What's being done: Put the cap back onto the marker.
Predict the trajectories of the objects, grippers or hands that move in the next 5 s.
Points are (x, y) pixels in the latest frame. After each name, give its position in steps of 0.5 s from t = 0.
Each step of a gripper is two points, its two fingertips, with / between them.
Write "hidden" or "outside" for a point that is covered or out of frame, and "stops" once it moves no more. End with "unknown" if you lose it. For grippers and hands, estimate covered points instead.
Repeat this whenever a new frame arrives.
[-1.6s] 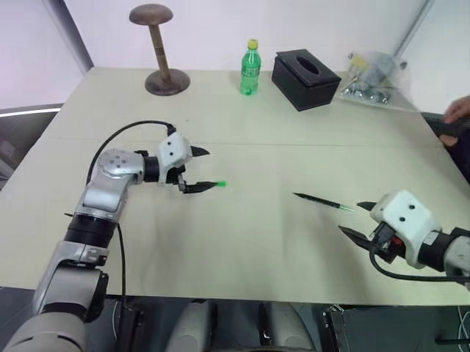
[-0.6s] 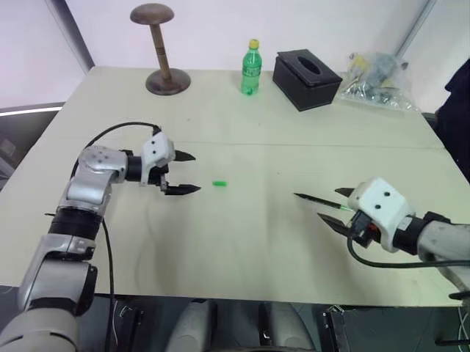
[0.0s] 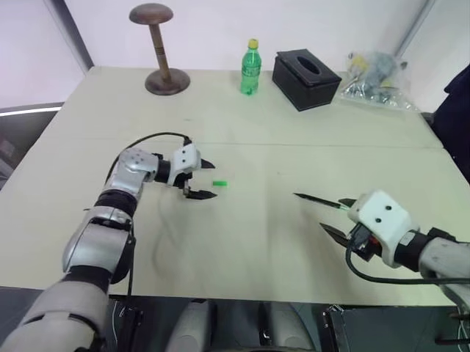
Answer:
green marker cap: (219, 183) (219, 183) (218, 183) (217, 183) (217, 183) (219, 183) (224, 180) (237, 173) (230, 176) stops
left gripper: (216, 167)/(217, 195) (220, 168)/(222, 196) (223, 172)/(225, 194) (220, 181)/(221, 186) (219, 180)/(220, 186) (220, 180)/(221, 186) (225, 178)/(226, 183) (239, 171)/(239, 176) (233, 174)/(233, 179) stops
right gripper: (338, 200)/(319, 223) (345, 202)/(325, 223) (351, 203)/(330, 224) (351, 203)/(330, 224) (351, 204)/(330, 224) (351, 204)/(330, 225) (351, 202)/(331, 223) (343, 191)/(328, 211) (335, 196)/(325, 214) (331, 194)/(323, 209) (327, 197)/(326, 202)

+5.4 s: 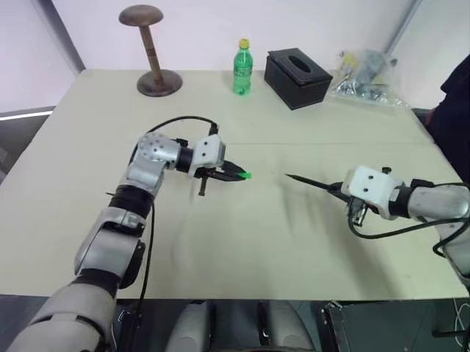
green marker cap: (245, 175) (251, 175) (258, 175) (262, 175) (262, 177) stops
black marker with green end: (316, 184) (311, 184) (305, 183) (301, 183) (302, 184) (302, 185) (301, 184) (297, 183) (292, 183) stops
left gripper: (246, 173)/(246, 178) (253, 173)/(253, 178) (260, 173)/(260, 178) (264, 173)/(263, 178) (264, 175)/(263, 180) stops
right gripper: (328, 186)/(327, 191) (324, 184)/(323, 190) (320, 182)/(319, 188) (317, 181)/(316, 188) (318, 182)/(317, 189) (319, 183)/(317, 189) (317, 182)/(316, 188) (312, 181)/(311, 188) (306, 180)/(305, 187) stops

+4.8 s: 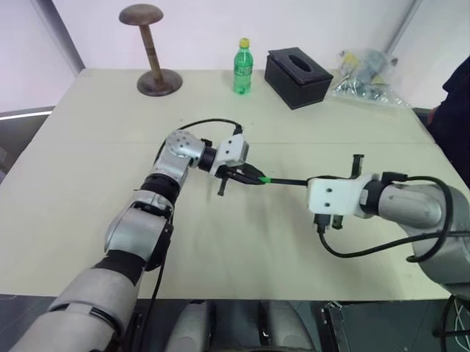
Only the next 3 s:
green marker cap: (264, 180) (265, 180) (268, 181) (261, 181) (235, 184) (202, 184) (186, 208)
black marker with green end: (293, 182) (294, 182) (296, 184) (292, 183) (263, 180) (220, 168) (202, 193)
left gripper: (266, 177)/(265, 183) (267, 177)/(266, 183) (269, 179)/(268, 185) (263, 178)/(262, 184) (236, 181)/(237, 187) (201, 182)/(205, 186) (184, 207)/(188, 211)
right gripper: (307, 179)/(306, 186) (308, 179)/(307, 187) (308, 177)/(308, 191) (319, 172)/(313, 200) (335, 170)/(324, 203) (333, 171)/(321, 202) (328, 169)/(317, 201)

